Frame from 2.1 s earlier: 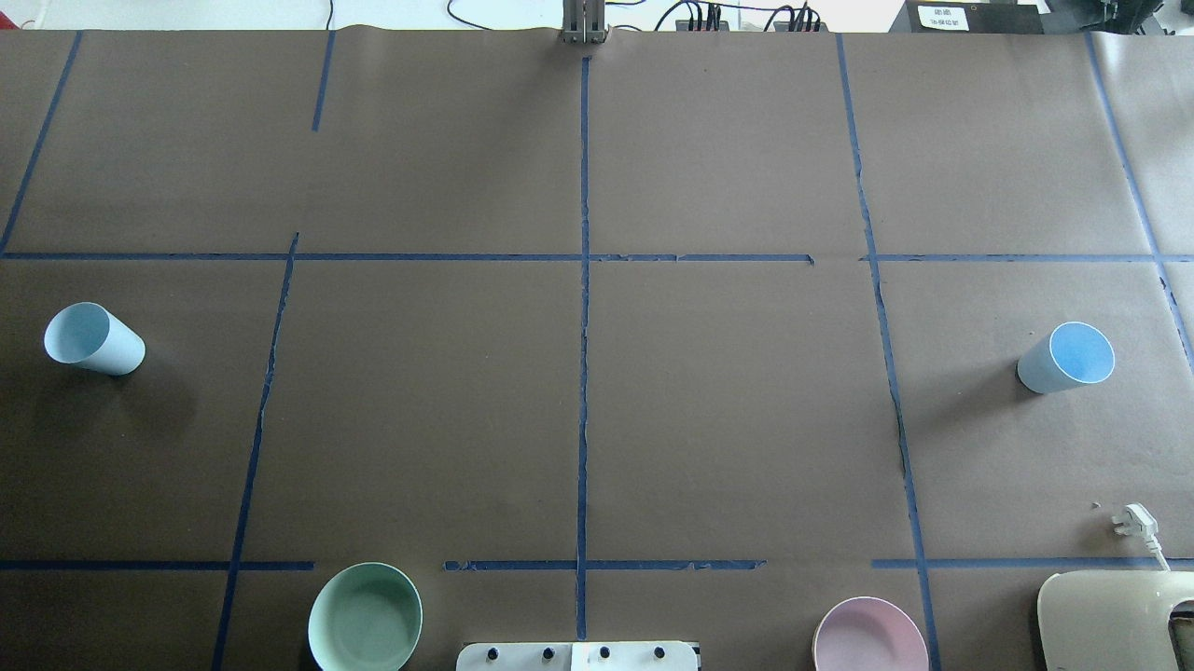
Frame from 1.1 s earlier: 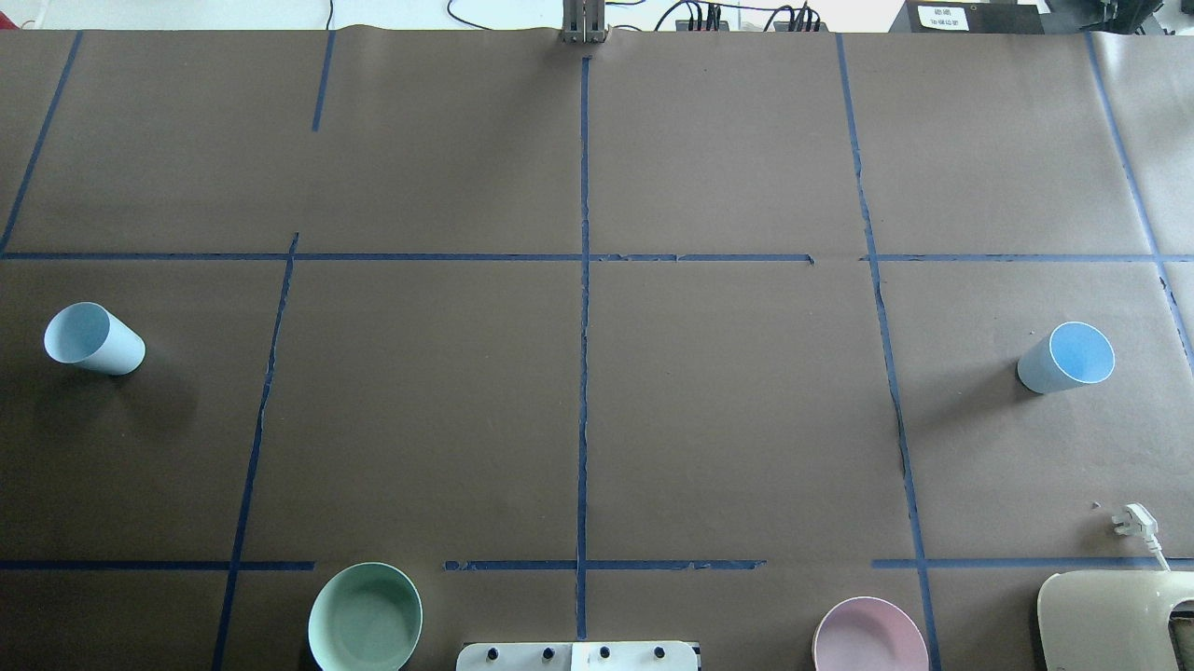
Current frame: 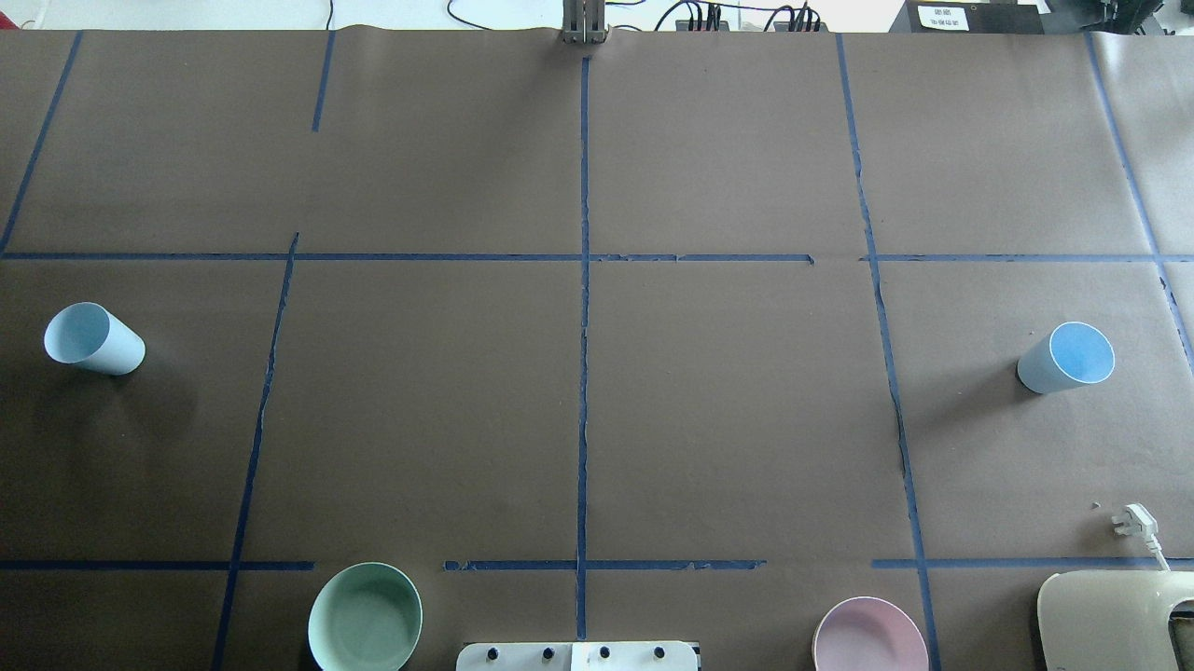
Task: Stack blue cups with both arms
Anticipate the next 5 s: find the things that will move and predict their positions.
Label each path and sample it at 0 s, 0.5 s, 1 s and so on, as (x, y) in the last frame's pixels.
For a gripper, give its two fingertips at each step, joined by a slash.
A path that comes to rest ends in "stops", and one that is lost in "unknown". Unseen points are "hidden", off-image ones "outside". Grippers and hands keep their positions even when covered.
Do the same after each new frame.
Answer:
light blue cup: (93, 339) (93, 339) (93, 339) (93, 339) (112, 333) (239, 292) (455, 288) (560, 302) (571, 316) (580, 328) (580, 328)
robot's left gripper: outside outside/(60, 329) (30, 354)/(96, 355) (74, 354)/(101, 353) (100, 345)/(102, 345) (198, 294)/(201, 293) (451, 310)/(454, 309) (558, 328)/(561, 327) (554, 345)/(576, 339) (485, 321)/(557, 306) (231, 238)/(314, 246)

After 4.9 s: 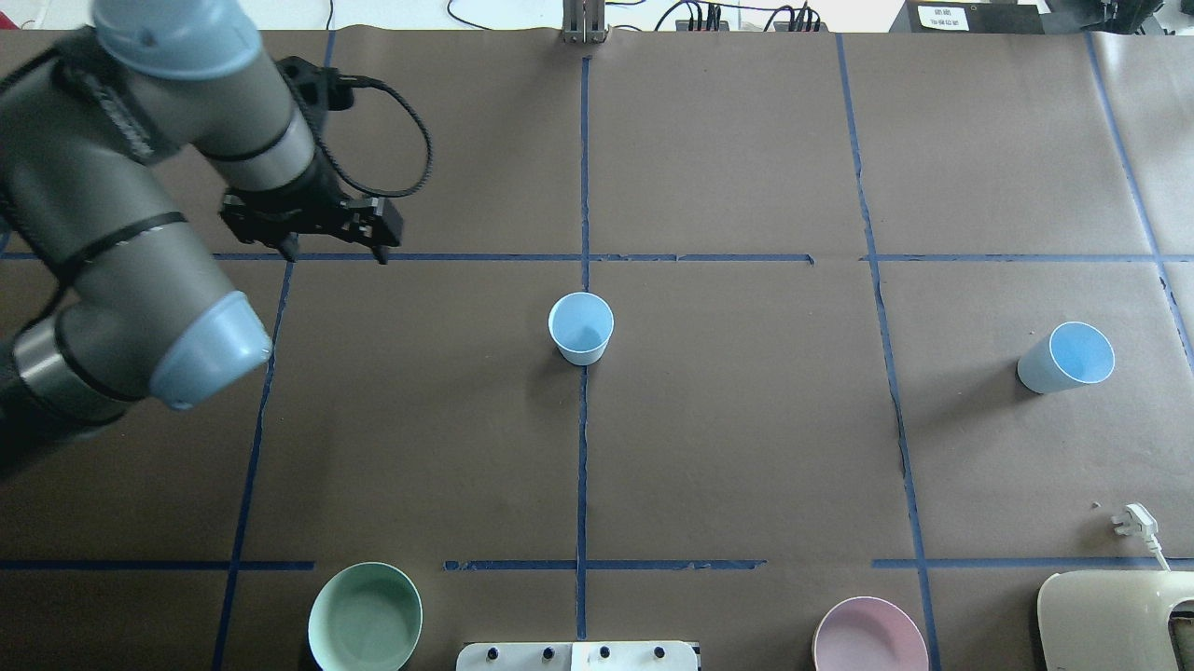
blue cup: (1067, 358) (1067, 358) (1067, 358) (1067, 358) (1067, 358) (1067, 358) (1063, 354) (1041, 332) (912, 288) (734, 271) (622, 300)
robot's left gripper: (307, 258)/(389, 260) outside/(42, 228) outside outside outside outside outside outside outside stops
robot's right gripper: outside outside outside (1118, 283)/(1189, 286) (1077, 315)/(1144, 314) (1063, 346)/(1126, 343) (1074, 354)/(1107, 352) (1069, 338)/(1071, 338) (957, 268)/(959, 268) (723, 280)/(725, 280) (620, 314)/(622, 315)

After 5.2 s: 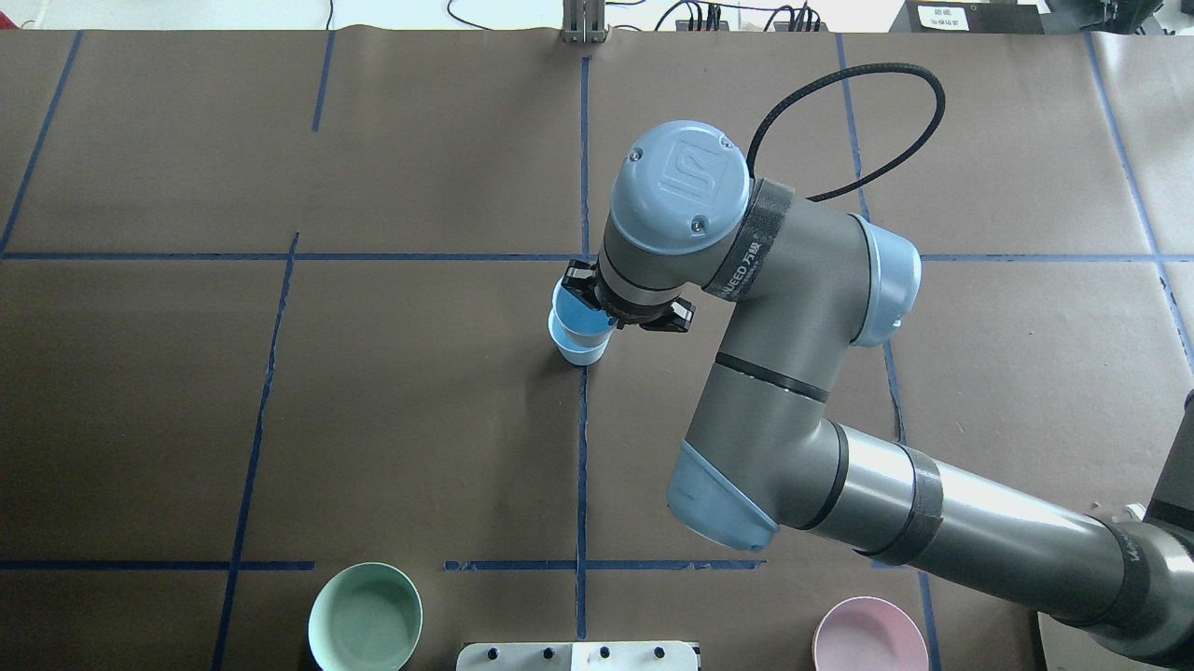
robot's right gripper: (617, 318)/(619, 319) (606, 312)/(609, 313) (601, 316)/(619, 322) (648, 266)/(715, 278) (945, 204)/(1014, 196) outside outside stops

